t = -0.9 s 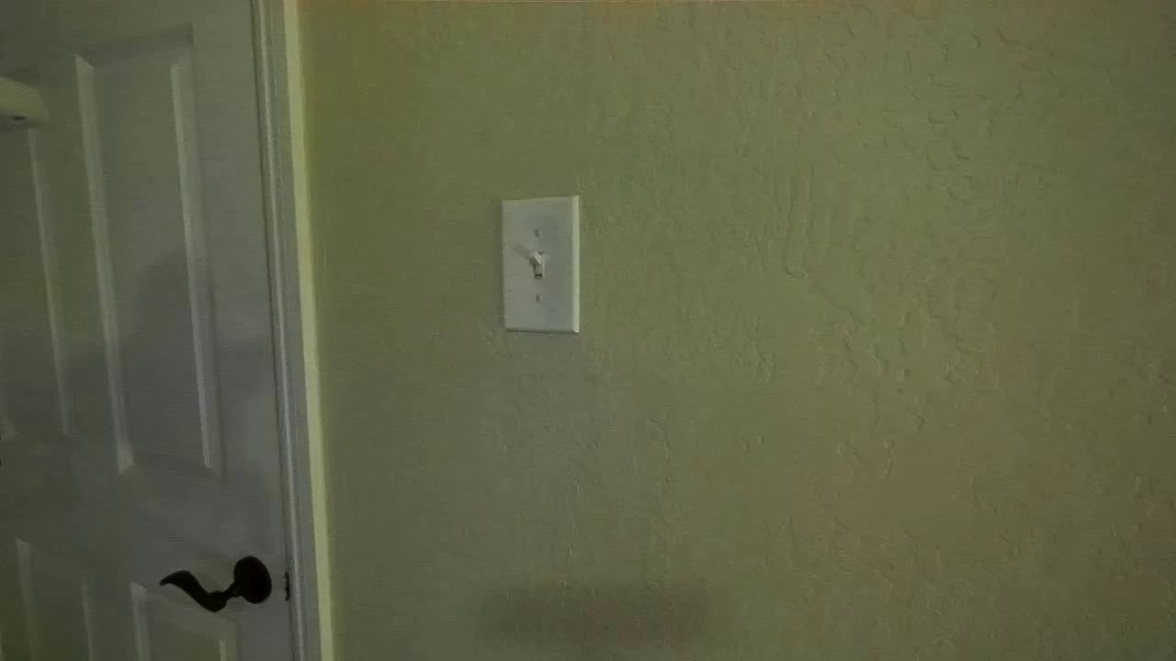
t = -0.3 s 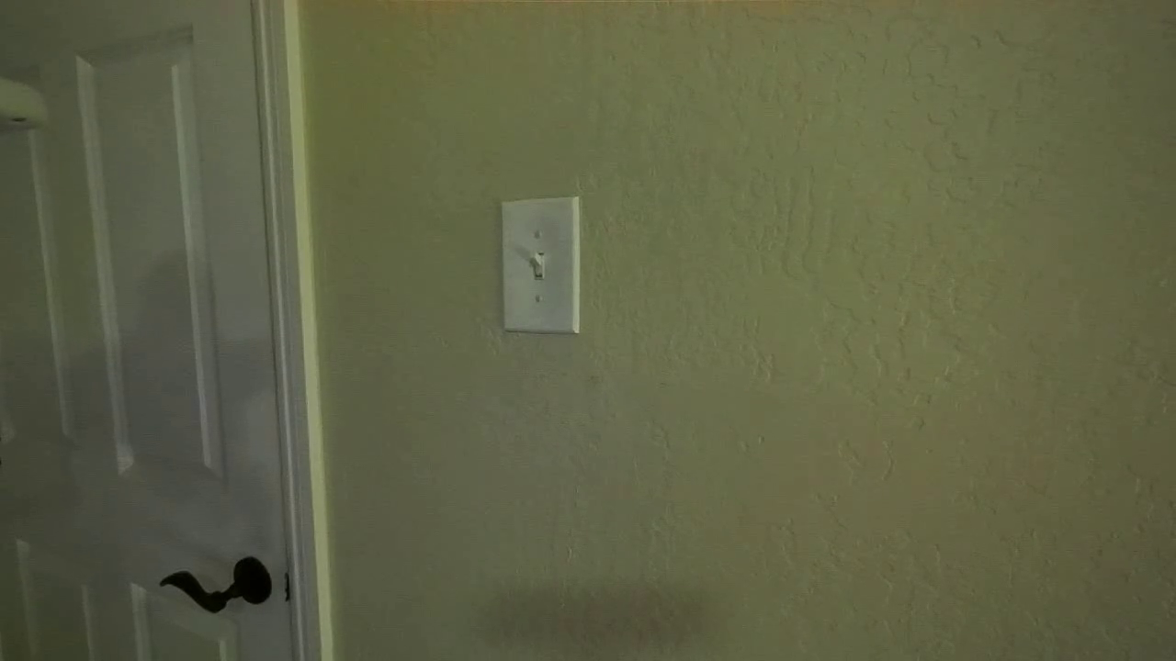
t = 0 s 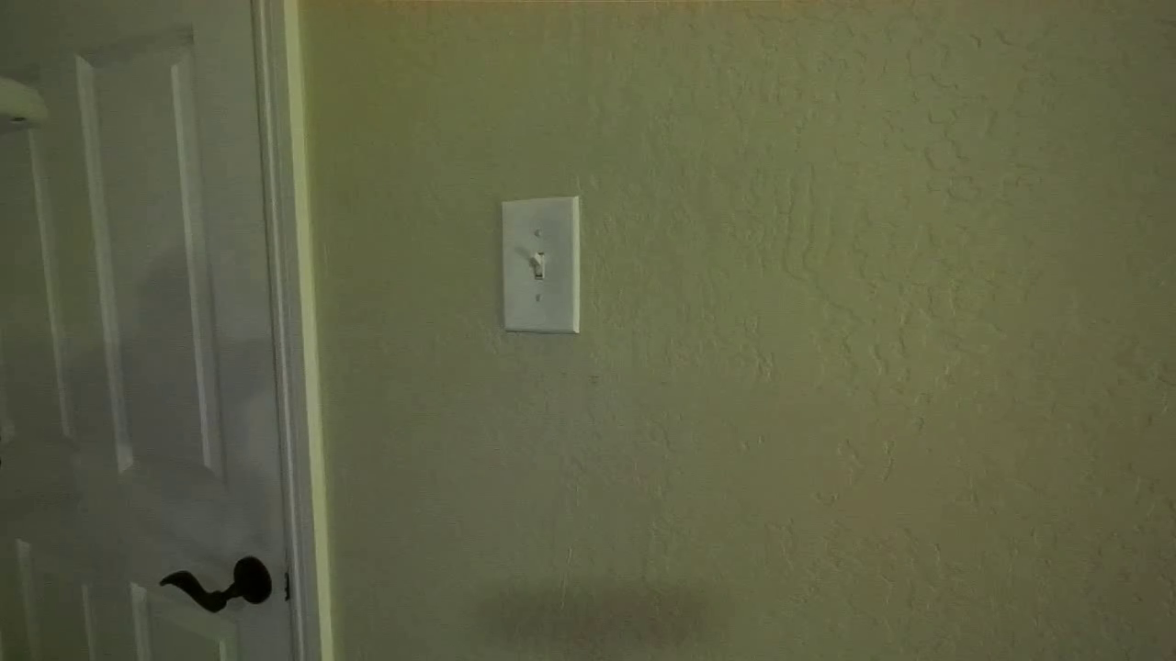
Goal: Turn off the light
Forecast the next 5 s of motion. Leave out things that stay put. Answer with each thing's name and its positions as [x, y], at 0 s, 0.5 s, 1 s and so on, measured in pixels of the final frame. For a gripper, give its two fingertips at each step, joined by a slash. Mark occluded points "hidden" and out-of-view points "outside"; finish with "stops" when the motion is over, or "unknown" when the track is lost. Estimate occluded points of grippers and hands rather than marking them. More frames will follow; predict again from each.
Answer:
black robot gripper: outside [0, 459]/[75, 479] [160, 446]/[248, 461] [293, 395]/[386, 397] [318, 385]/[410, 387] [368, 355]/[457, 355] [454, 286]/[502, 279] [511, 253]/[520, 248] [531, 255]/[540, 249] [533, 251]/[542, 245] [528, 269]/[537, 264]

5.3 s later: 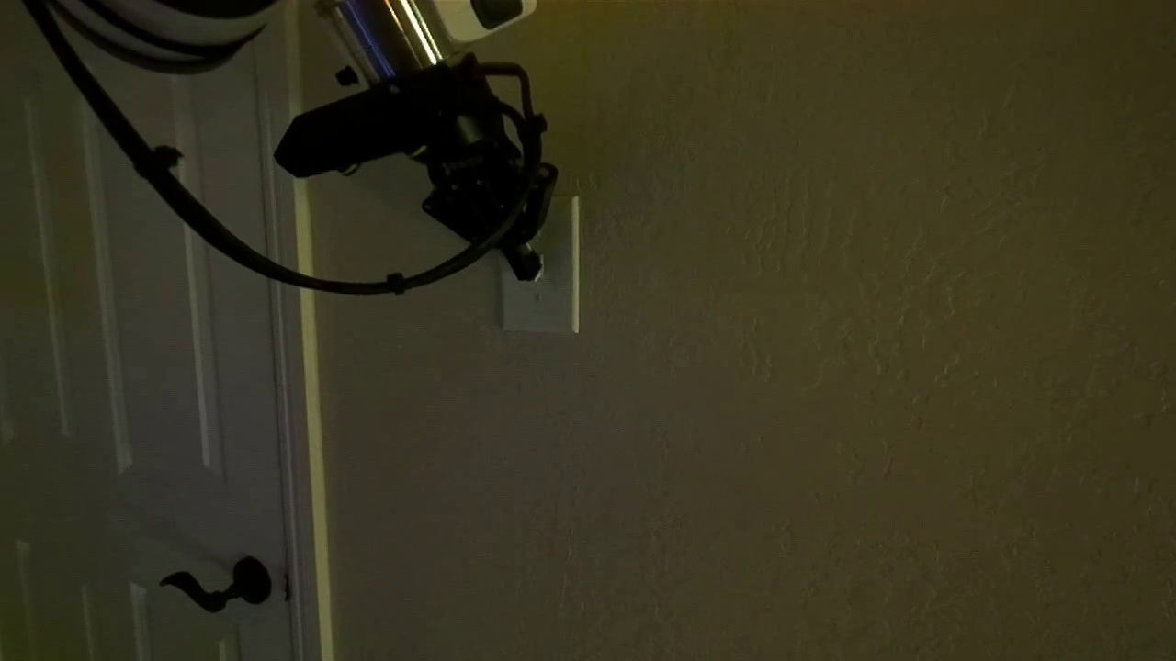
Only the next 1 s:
black robot gripper: [526, 279]/[535, 274] [452, 290]/[464, 285] [369, 351]/[393, 351]

